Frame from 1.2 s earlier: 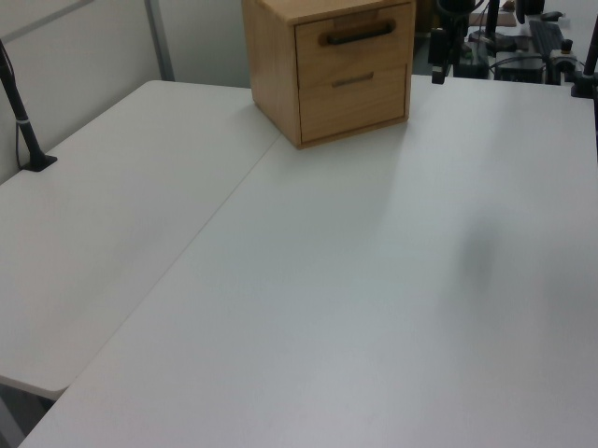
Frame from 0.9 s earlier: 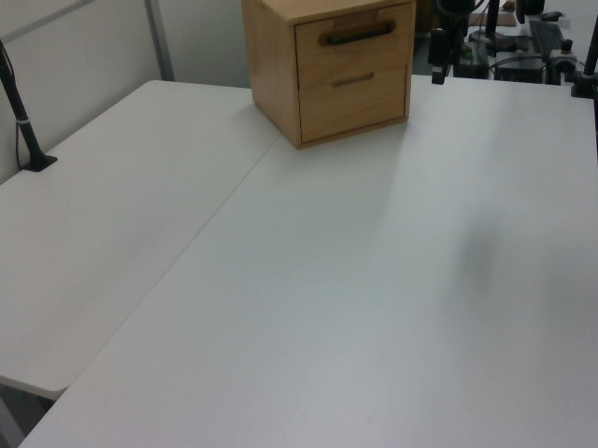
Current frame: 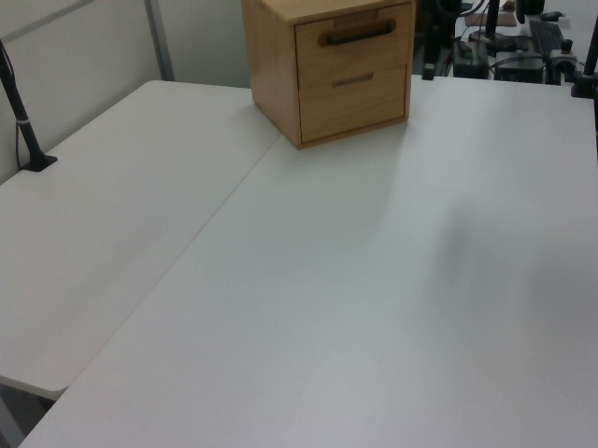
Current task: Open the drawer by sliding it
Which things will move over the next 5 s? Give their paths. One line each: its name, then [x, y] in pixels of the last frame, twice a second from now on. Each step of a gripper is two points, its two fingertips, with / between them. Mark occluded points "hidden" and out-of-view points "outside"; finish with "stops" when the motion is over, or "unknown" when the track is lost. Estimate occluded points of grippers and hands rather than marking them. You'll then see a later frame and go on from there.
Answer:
wooden drawer with black handle: [351, 45] [351, 45] [351, 45] [351, 45] [351, 45] [351, 45] [352, 45] [355, 48] [363, 56] [365, 60] [366, 62]
gripper: [432, 60]/[428, 80] [391, 35]/[391, 62] [371, 27]/[375, 59] [360, 32]/[366, 64] [359, 28]/[365, 55] [357, 33]/[363, 51] [358, 36]/[360, 43] [363, 40]/[365, 47] [379, 52]/[382, 59] [382, 59]/[385, 66] [380, 60]/[383, 68]

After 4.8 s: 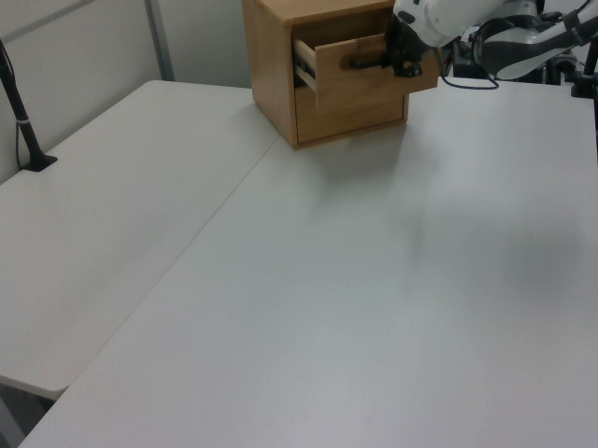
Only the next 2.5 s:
gripper: [382, 59]/[384, 67] [373, 56]/[382, 79] [376, 38]/[386, 77] [395, 49]/[399, 79] [444, 66]/[439, 88] [444, 81]/[433, 100]

